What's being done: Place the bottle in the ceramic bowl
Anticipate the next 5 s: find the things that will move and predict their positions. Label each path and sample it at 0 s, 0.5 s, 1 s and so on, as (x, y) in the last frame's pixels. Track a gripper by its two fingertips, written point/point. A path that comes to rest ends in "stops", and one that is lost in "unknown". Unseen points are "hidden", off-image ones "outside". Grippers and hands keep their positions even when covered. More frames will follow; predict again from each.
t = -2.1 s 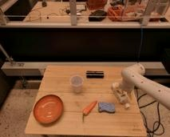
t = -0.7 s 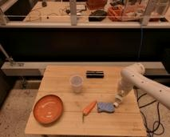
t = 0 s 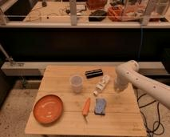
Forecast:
clear plastic bottle with white cap: (102, 85) (102, 85) (102, 85) (102, 85) (102, 85) (102, 85) (103, 85) (106, 85) (106, 85) (105, 85) (103, 84)
robot's right gripper: (119, 92)/(112, 89) (123, 91)/(107, 86) (121, 89)/(104, 84) (118, 88)/(101, 84) (115, 87)/(99, 84) (114, 86)/(98, 84) (113, 85)/(97, 84) (112, 85)/(96, 84) (111, 85)/(97, 85) (107, 86)/(100, 86) (101, 85)/(100, 85)

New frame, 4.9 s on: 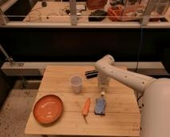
clear plastic bottle with white cap: (103, 84) (100, 83) (96, 83) (91, 82) (86, 83) (81, 85) (74, 87) (70, 89) (66, 91) (60, 94) (56, 97)
translucent plastic cup: (76, 84) (76, 84) (76, 84) (76, 84) (74, 84) (69, 85) (64, 86) (58, 89) (57, 89) (58, 90) (58, 90)
robot's right gripper: (102, 85)/(101, 85) (100, 85)/(99, 85) (96, 84)/(95, 84) (90, 84)/(89, 84) (86, 84)/(84, 85) (81, 86)/(79, 86) (75, 87)/(73, 88) (72, 89)/(71, 90) (67, 91)/(66, 92) (62, 94)/(60, 94) (59, 96)/(57, 97)

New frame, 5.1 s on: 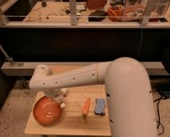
clear plastic bottle with white cap: (55, 97) (54, 98) (52, 99) (51, 99) (50, 99) (50, 100) (49, 100) (49, 100) stops
robot's right gripper: (58, 96)/(57, 97) (56, 98)/(55, 99) (54, 98)/(53, 100) (54, 99)/(51, 101) (53, 99)/(50, 101) (53, 99)/(49, 102) (52, 99)/(48, 103) (52, 99)/(47, 104) (52, 99)/(46, 105) (52, 99)/(45, 106) (53, 98)/(44, 107)

